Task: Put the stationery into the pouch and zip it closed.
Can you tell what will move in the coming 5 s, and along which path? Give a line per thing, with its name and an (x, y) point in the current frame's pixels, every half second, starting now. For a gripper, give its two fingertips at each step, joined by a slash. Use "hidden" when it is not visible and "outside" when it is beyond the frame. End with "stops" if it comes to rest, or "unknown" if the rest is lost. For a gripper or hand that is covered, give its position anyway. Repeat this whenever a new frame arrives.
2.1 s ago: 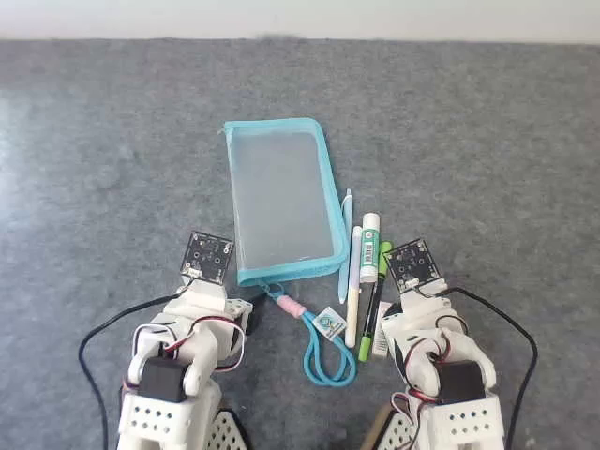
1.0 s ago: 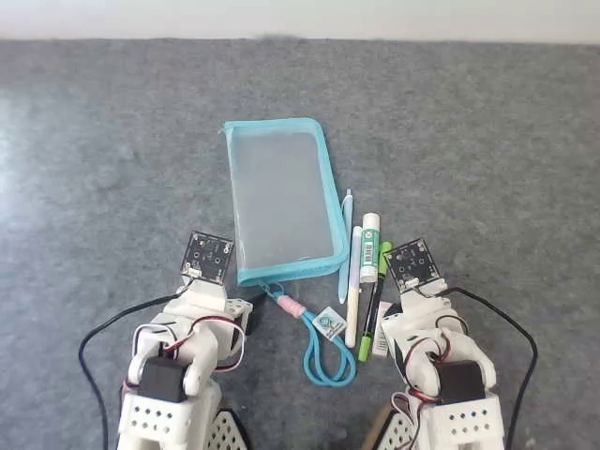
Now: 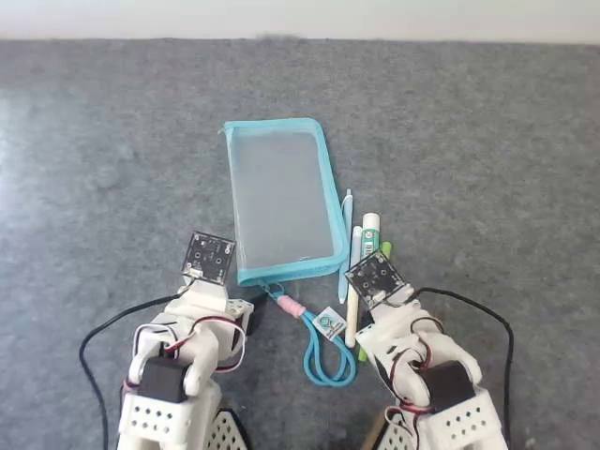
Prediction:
blue mesh zipper pouch: (284, 202) (284, 202) (284, 202) (284, 202) (284, 202) (284, 202) (287, 196) (295, 180) (298, 166) (290, 176) (289, 183)
left gripper: (219, 279)/(268, 294) (232, 281)/(280, 300) (192, 273)/(225, 282) (159, 268)/(190, 274) (125, 263)/(154, 266) (105, 261)/(133, 261) (116, 255)/(147, 255) (148, 239)/(191, 243) (188, 222)/(261, 244) (193, 219)/(272, 242) (196, 219)/(272, 240)
right gripper: (371, 296)/(381, 291) (384, 289)/(397, 282) (288, 273)/(306, 260) (285, 287)/(304, 271) (281, 301)/(302, 283) (282, 308)/(299, 292) (295, 284)/(307, 275) (312, 236)/(324, 228) (302, 217)/(313, 208) (286, 228)/(298, 219) (289, 239)/(300, 230)

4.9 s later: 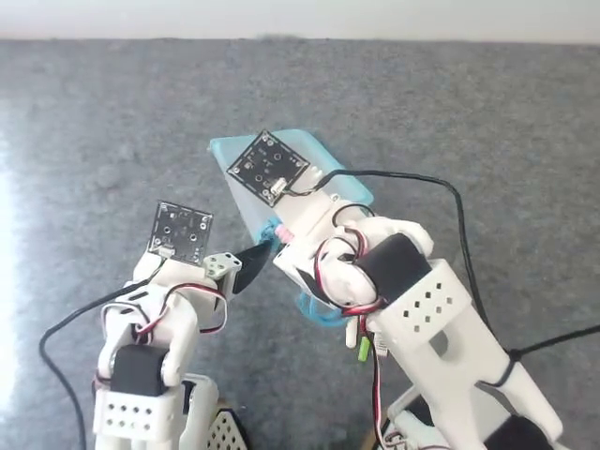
blue mesh zipper pouch: (290, 183) (289, 183) (289, 181) (292, 179) (298, 186) (287, 192) (262, 185) (249, 189) (217, 185) (232, 178) (246, 178)
left gripper: (195, 218)/(273, 240) (199, 219)/(270, 240) (202, 220)/(271, 236) (204, 221)/(249, 228) (209, 221)/(220, 222) (205, 219)/(215, 222) (184, 219)/(194, 223) (170, 218)/(180, 221) (142, 219)/(151, 221) (167, 218)/(176, 221) (199, 222)/(208, 226)
right gripper: (288, 238)/(299, 229) (292, 245)/(303, 235) (292, 244)/(303, 234) (283, 258)/(294, 248) (284, 269)/(296, 260) (318, 249)/(329, 240) (348, 233)/(359, 223) (318, 263)/(337, 247) (363, 277)/(389, 265) (361, 286)/(390, 276) (321, 247)/(390, 197)

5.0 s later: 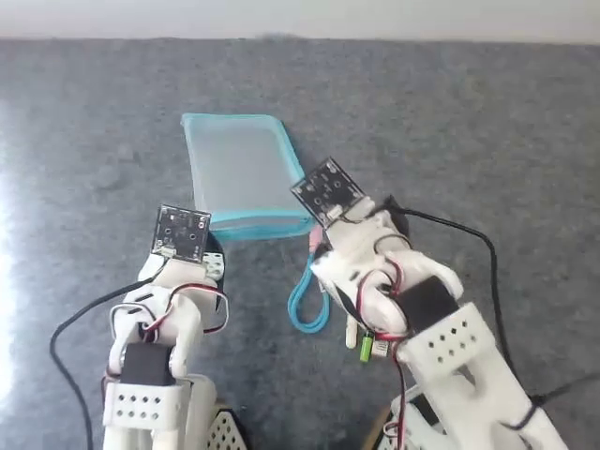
blue mesh zipper pouch: (246, 178) (245, 180) (242, 175) (246, 165) (251, 163) (252, 177) (252, 191) (247, 203) (236, 204) (213, 199) (204, 197)
left gripper: (199, 222)/(208, 226) (202, 226)/(211, 231) (202, 226)/(212, 231) (182, 219)/(217, 225) (164, 210)/(227, 218) (171, 206)/(240, 218) (175, 202)/(246, 221) (170, 207)/(220, 230) (176, 223)/(187, 230) (149, 219)/(163, 230) (139, 217)/(154, 231)
right gripper: (321, 247)/(390, 197) (290, 228)/(339, 168) (278, 216)/(302, 187) (282, 204)/(293, 191) (289, 201)/(299, 192) (286, 214)/(296, 204) (283, 227)/(292, 218) (279, 243)/(289, 233) (291, 255)/(305, 243) (338, 277)/(356, 265) (364, 300)/(383, 291)

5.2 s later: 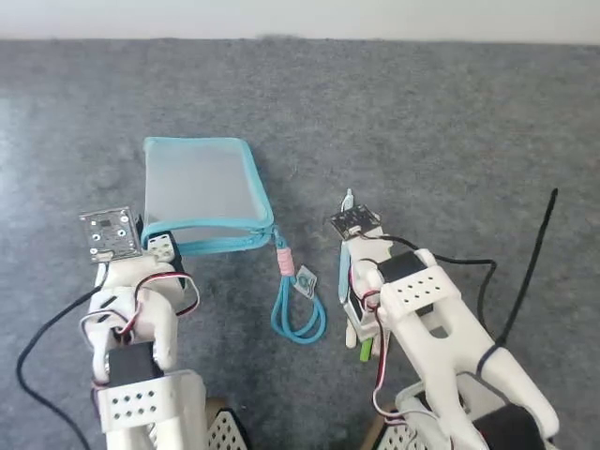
blue mesh zipper pouch: (204, 197) (204, 197) (204, 197) (204, 197) (204, 197) (213, 198) (246, 201) (249, 197) (252, 193) (249, 192) (240, 197)
white eraser: (383, 329) hidden (399, 254) (400, 257) (400, 260) (397, 260) hidden hidden hidden hidden (207, 157)
left gripper: (139, 217)/(154, 231) (139, 217)/(154, 231) (139, 217)/(154, 231) (139, 217)/(154, 231) (139, 217)/(154, 231) (147, 217)/(161, 231) (183, 218)/(195, 232) (195, 219)/(206, 232) (207, 220)/(218, 232) (200, 221)/(212, 233) (172, 220)/(185, 234)
right gripper: (369, 310)/(388, 302) (386, 296)/(404, 291) (390, 258)/(411, 253) (389, 256)/(412, 250) (387, 262)/(411, 257) (388, 257)/(406, 252) (375, 232)/(394, 226) (325, 220)/(343, 212) (275, 208)/(291, 198) (275, 209)/(292, 199) (340, 236)/(359, 227)

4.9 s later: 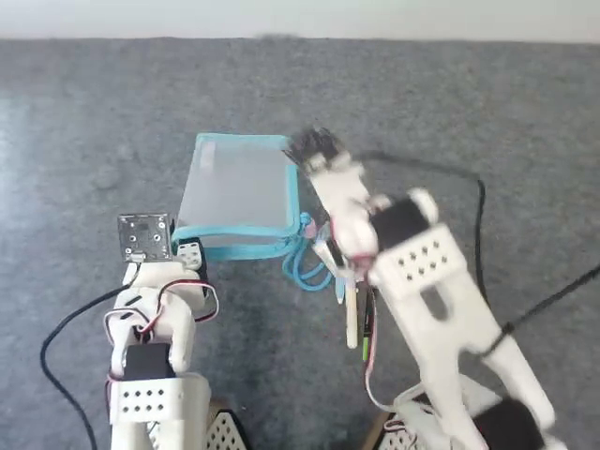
blue mesh zipper pouch: (240, 197) (240, 197) (240, 197) (240, 197) (242, 196) (243, 196) (244, 196) (244, 196) (244, 196) (244, 192) (231, 180)
white eraser: (207, 157) (207, 157) (207, 157) (207, 157) (207, 157) (207, 157) (207, 157) (207, 157) (207, 157) (202, 158) (177, 162)
green and black marker: (370, 301) (370, 301) (379, 301) (387, 302) (390, 282) (392, 262) (391, 257) (385, 251) (310, 278) (280, 246) hidden
left gripper: (172, 220)/(185, 234) (172, 220)/(185, 234) (172, 220)/(185, 234) (172, 220)/(185, 234) (175, 220)/(187, 234) (178, 219)/(190, 233) (179, 219)/(190, 233) (179, 219)/(190, 233) (180, 219)/(192, 233) (186, 219)/(198, 232) (187, 219)/(202, 231)
right gripper: (336, 227)/(354, 217) (357, 275)/(377, 266) (368, 288)/(386, 282) (380, 302)/(395, 297) (382, 281)/(399, 276) (385, 261)/(403, 255) (387, 262)/(398, 257) (381, 255)/(391, 250) (307, 282)/(316, 275) (271, 241)/(281, 232) (242, 200)/(259, 188)

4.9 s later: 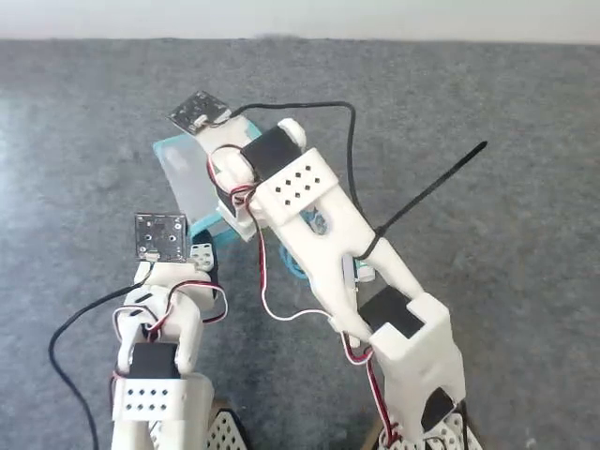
white eraser: (175, 162) (182, 160) stops
white and green glue stick: (361, 247) (361, 247) (361, 247) hidden hidden (377, 261) (380, 256) (324, 252) (275, 249) hidden hidden
right gripper: (232, 195)/(248, 183) (283, 219)/(302, 209) (335, 244)/(355, 235) (354, 252)/(377, 246) (357, 254)/(382, 248) (365, 261)/(384, 256) (371, 259)/(388, 254) (319, 259)/(332, 247) (270, 256)/(282, 244) (243, 204)/(257, 193) (233, 188)/(256, 172)

